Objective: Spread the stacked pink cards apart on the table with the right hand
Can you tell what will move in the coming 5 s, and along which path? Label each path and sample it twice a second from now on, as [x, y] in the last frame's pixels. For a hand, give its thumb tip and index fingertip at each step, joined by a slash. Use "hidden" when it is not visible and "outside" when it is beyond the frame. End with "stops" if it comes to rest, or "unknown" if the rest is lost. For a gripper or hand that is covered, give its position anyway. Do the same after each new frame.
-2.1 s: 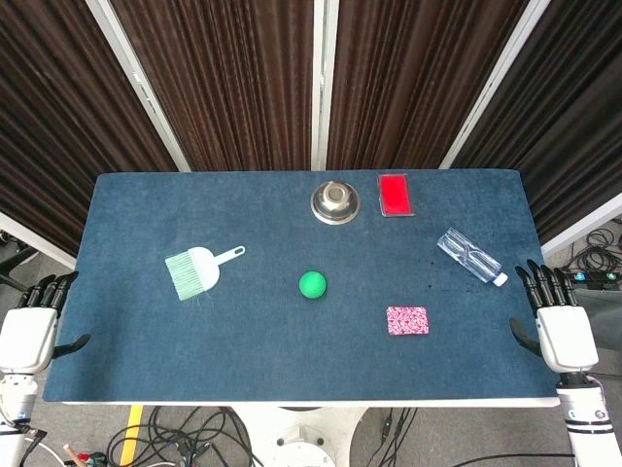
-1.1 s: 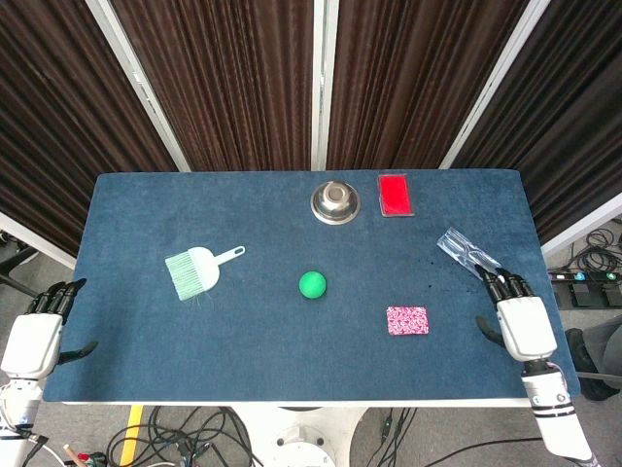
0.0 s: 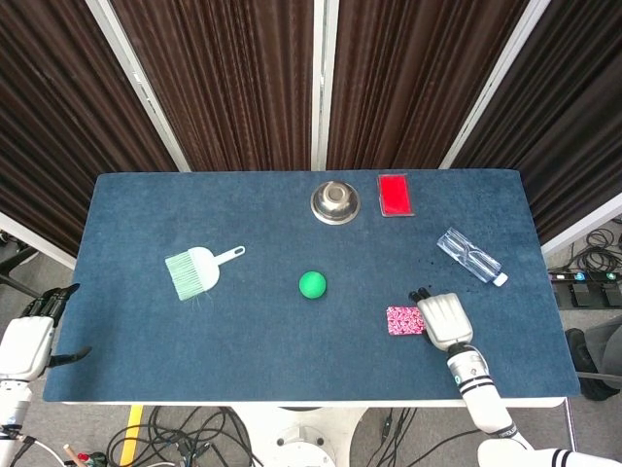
pink patterned card: [407, 320] [407, 320] [407, 320] [407, 320] [407, 320] [407, 320] [407, 320] [406, 318] [405, 310] [399, 285] [391, 269]
right robot hand: [424, 332]/[410, 295] [418, 333]/[404, 297] [413, 335]/[399, 300] [411, 335]/[398, 300] [410, 334]/[397, 299] [409, 334]/[397, 300] [409, 333]/[398, 299] [409, 332]/[397, 298] [408, 325]/[395, 291] [400, 300]/[389, 266] [392, 283]/[379, 251]

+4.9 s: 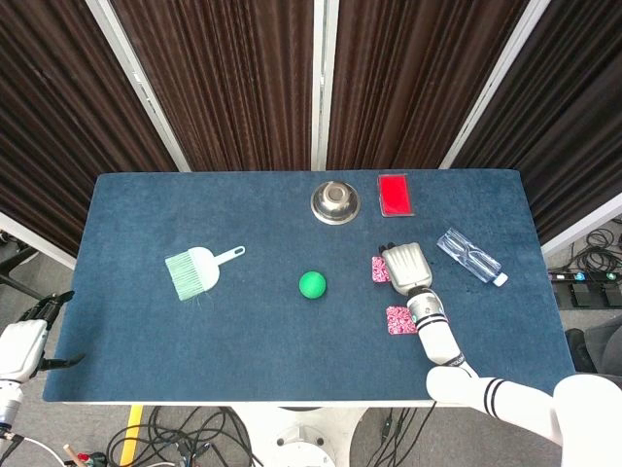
pink patterned card: [407, 320] [407, 320] [407, 320] [407, 320] [407, 320] [407, 320] [406, 319] [406, 319] [404, 319] [405, 317] [423, 313]
left robot hand: [85, 355]/[74, 292] [82, 357]/[71, 293] [83, 356]/[72, 292] [86, 357]/[77, 293] [91, 361]/[85, 298] stops
right robot hand: [393, 282]/[380, 250] [390, 286]/[376, 255] [390, 286]/[375, 252] [397, 309]/[384, 272] [411, 332]/[395, 296] [409, 334]/[393, 300] [407, 333]/[392, 299] [407, 333]/[392, 300] [406, 332]/[391, 300] [408, 331]/[393, 298] [425, 328]/[411, 294]

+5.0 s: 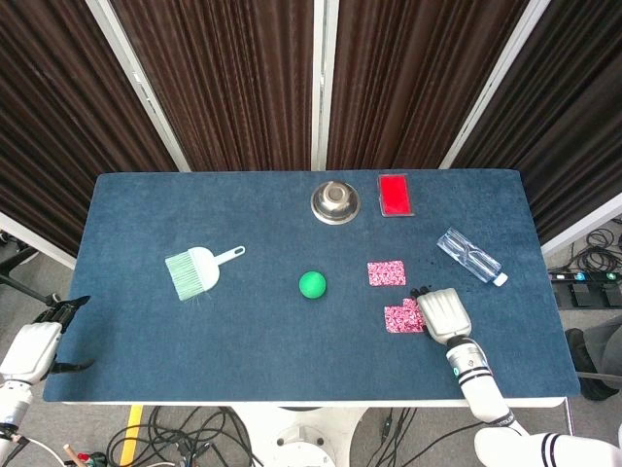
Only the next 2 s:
pink patterned card: [423, 313] [462, 309] stops
right robot hand: [425, 328]/[411, 294] [463, 327]/[454, 290] [460, 328]/[450, 291] [462, 330]/[453, 293] [463, 329]/[450, 285]

